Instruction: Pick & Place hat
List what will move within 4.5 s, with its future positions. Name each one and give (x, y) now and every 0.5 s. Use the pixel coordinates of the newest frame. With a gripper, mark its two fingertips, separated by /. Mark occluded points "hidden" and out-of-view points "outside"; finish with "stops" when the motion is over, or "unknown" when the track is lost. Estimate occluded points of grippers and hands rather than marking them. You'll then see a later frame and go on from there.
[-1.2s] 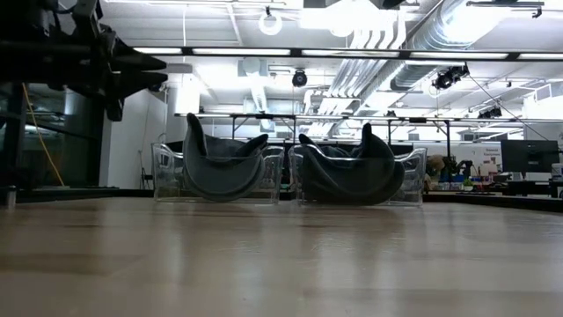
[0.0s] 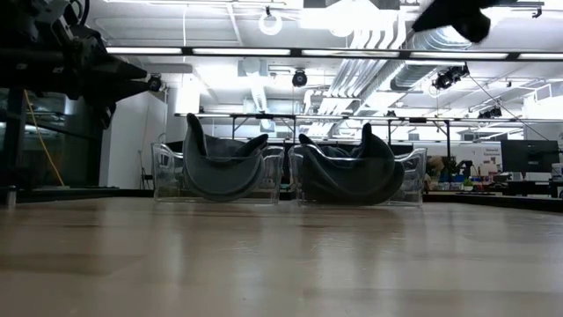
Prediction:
robot's right gripper: (413, 27)/(413, 27) (430, 55)/(430, 55) (442, 55)/(442, 55) (445, 60)/(445, 60) (451, 55)/(451, 55) (452, 62)/(452, 62) (449, 74)/(449, 75) stops

